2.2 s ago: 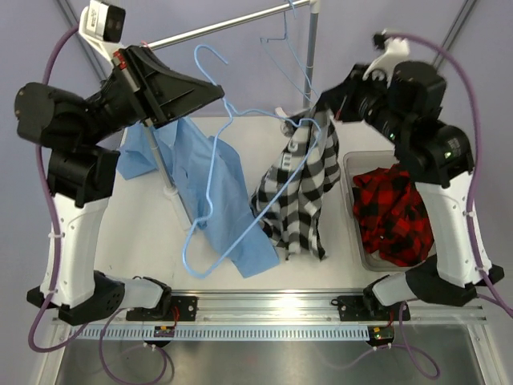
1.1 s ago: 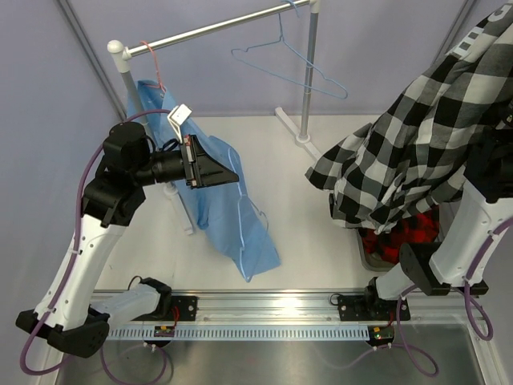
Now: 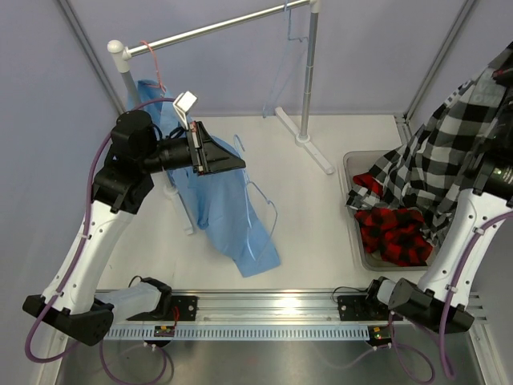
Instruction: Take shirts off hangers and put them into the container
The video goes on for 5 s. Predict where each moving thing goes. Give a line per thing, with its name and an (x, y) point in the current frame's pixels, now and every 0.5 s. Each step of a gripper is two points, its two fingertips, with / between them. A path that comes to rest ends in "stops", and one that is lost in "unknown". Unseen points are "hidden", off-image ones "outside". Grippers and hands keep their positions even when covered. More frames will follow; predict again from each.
black and white checkered shirt: (441, 156) (413, 176) (401, 191) (401, 193) stops
blue wire hanger: (256, 204) (256, 205) (253, 202) (252, 194) (251, 187) (251, 183) (251, 182) (251, 181) (252, 177) (262, 135) (269, 64)
robot's left gripper: (245, 162)/(245, 162) (241, 159)/(241, 159) (237, 153)/(237, 153) (234, 140)/(234, 140) (236, 142)/(236, 142) (243, 148)/(243, 148) (242, 149)/(242, 149) (243, 148)/(243, 148) (243, 144)/(258, 144) (219, 143)/(232, 144) (215, 161)/(227, 162)
robot's right gripper: outside (433, 130)/(433, 130) (400, 188)/(400, 188) (394, 173)/(404, 188) (367, 127)/(380, 135) (310, 198)/(321, 198) (298, 205)/(310, 203) (292, 214)/(292, 214) (293, 214)/(293, 214) (291, 172)/(291, 172) (288, 116)/(288, 116)

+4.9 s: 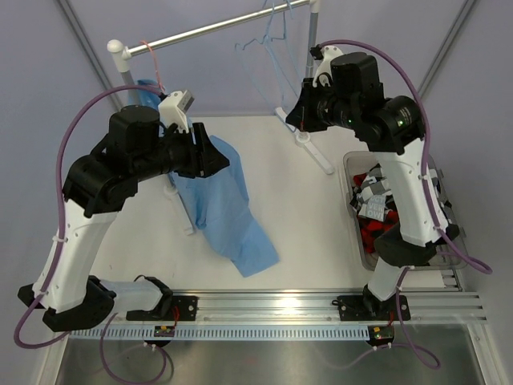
blue wire hanger: (269, 64) (269, 60) (279, 62) (272, 63) (270, 63) (270, 63) (270, 63) (273, 62) (274, 61) (278, 63) (279, 63)
light blue shirt: (207, 180) (207, 180) (207, 180) (207, 180) (207, 180) (206, 179) (203, 178) (204, 168) (217, 154) (235, 174) (233, 193)
pink wire hanger: (167, 111) (167, 111) (167, 111) (167, 111) (167, 111) (165, 111) (160, 113) (166, 102) (195, 89) (231, 122) (233, 156)
robot's left gripper: (216, 160)/(228, 161) (208, 169)/(221, 171) (178, 157)/(194, 157) (155, 157)/(175, 154) (150, 159)/(171, 155) (145, 165)/(168, 160) (145, 176)/(167, 173) (161, 183)/(182, 183) (173, 157)/(189, 160) (210, 114)/(223, 119) (224, 114)/(235, 119)
robot's right gripper: (289, 119)/(289, 119) (289, 106)/(289, 106) (281, 115)/(292, 115) (243, 142)/(258, 134) (214, 156)/(227, 147) (203, 157)/(211, 151) (203, 153)/(203, 153) (211, 138)/(211, 138) (239, 132)/(239, 132) (285, 171)/(285, 171) (286, 194)/(286, 194)

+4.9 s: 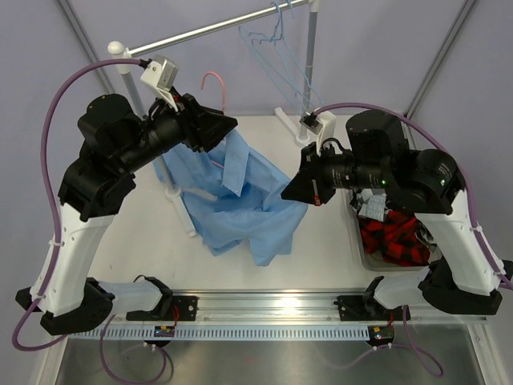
light blue shirt: (232, 192) (236, 196) (235, 197) (237, 199) (250, 198) (270, 203) (281, 213) (282, 213) (296, 214) (322, 214) (292, 207)
pink wire hanger: (232, 156) (236, 156) (236, 158) (236, 159) (235, 156) (240, 150) (247, 147) (247, 148) (260, 151) (290, 157) (283, 138)
robot's left gripper: (224, 113)/(236, 119) (224, 114)/(235, 119) (237, 115)/(237, 115) (235, 115)/(235, 115) (233, 115)/(233, 115) (236, 112)/(236, 112) (235, 105)/(235, 105) (233, 105)/(234, 105) (234, 110)/(234, 110) (257, 122)/(257, 122) (249, 114)/(249, 114)
robot's right gripper: (284, 193)/(284, 193) (289, 197)/(289, 197) (290, 200)/(290, 200) (307, 216)/(313, 210) (319, 210)/(319, 210) (431, 195)/(431, 195) (404, 217)/(409, 216) (319, 200)/(328, 195) (349, 202)/(349, 202) (408, 217)/(408, 217) (365, 224)/(365, 224)

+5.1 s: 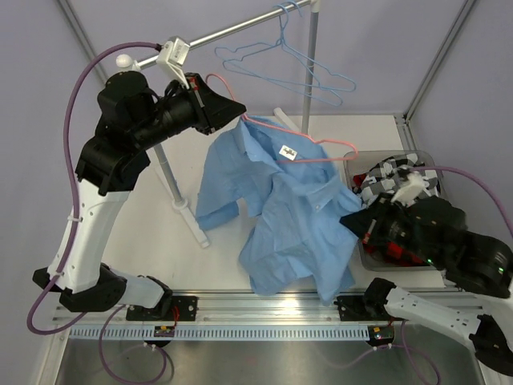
light blue shirt: (284, 205) (273, 228) (328, 176) (368, 164) (409, 153) (444, 150) (456, 183) (457, 169) (448, 138) (426, 133) (405, 164)
pink wire hanger: (281, 132) (281, 130) (258, 215) (261, 220) (265, 224) (268, 228) (268, 229) (269, 226) (278, 223) (280, 226) (274, 233)
robot's left gripper: (243, 106)/(244, 106) (239, 96)/(239, 96) (237, 156)/(237, 156) (246, 181)/(246, 181) (246, 189)/(246, 189) (248, 190)/(248, 190) (250, 190)/(250, 190) (250, 190)/(250, 190) (259, 186)/(259, 186) (259, 189)/(259, 189) (254, 194)/(254, 194)
robot's right gripper: (341, 218)/(341, 218) (290, 181)/(290, 181) (385, 99)/(385, 99) outside outside outside outside outside outside outside (481, 103)/(481, 103)

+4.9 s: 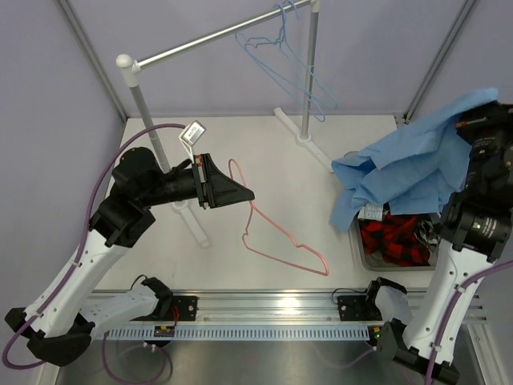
light blue shirt: (407, 162) (394, 174) (385, 184) (388, 190) (389, 192) (390, 192) (395, 192) (399, 193) stops
pink wire hanger: (274, 233) (274, 234) (274, 236) (259, 246) (257, 247) (258, 245) (257, 247) (263, 242) (267, 238) stops
robot's left gripper: (254, 194)/(254, 194) (254, 194)/(254, 194) (254, 195)/(254, 195) (239, 204)/(239, 204) (235, 207)/(235, 207) (236, 206)/(236, 206) (238, 207)/(238, 207) (244, 202)/(244, 202) stops
robot's right gripper: (480, 92)/(480, 92) (504, 129)/(504, 129) (404, 181)/(404, 181) (388, 206)/(389, 206) (381, 210)/(383, 212) (383, 210)/(391, 215) (387, 193)/(410, 204) (337, 177)/(366, 183) (329, 198)/(357, 200) (337, 205)/(359, 205) (345, 206)/(356, 206)

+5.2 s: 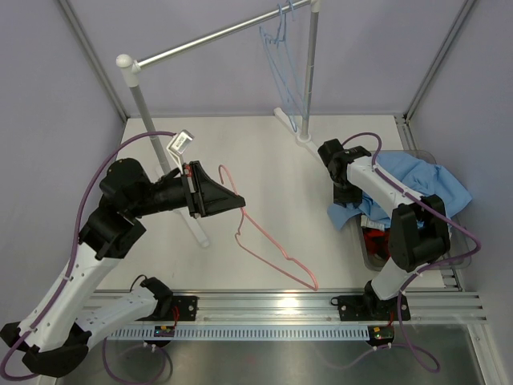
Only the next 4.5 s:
light blue shirt: (401, 193) (401, 193) (401, 190) (402, 181) (407, 189) (405, 191) (402, 192) (401, 196) stops
pink wire hanger: (265, 236) (264, 237) (264, 237) (264, 238) (263, 242) (261, 242) (265, 234) (255, 225) (253, 211) (254, 208)
robot's left gripper: (245, 200)/(245, 200) (243, 201)/(243, 201) (244, 200)/(244, 200) (244, 202)/(245, 202) (243, 205)/(243, 205) (241, 205)/(241, 206) (249, 194)/(249, 194) (245, 194)/(245, 194) (250, 179)/(250, 179) (250, 178)/(250, 178)
robot's right gripper: (347, 206)/(356, 206) (350, 206)/(355, 205) (353, 203)/(353, 203) (385, 162)/(385, 162) (405, 201)/(405, 201) (395, 208)/(399, 209) (392, 166)/(420, 178) (342, 195)/(360, 197) (318, 220)/(328, 218) (317, 222)/(329, 221)

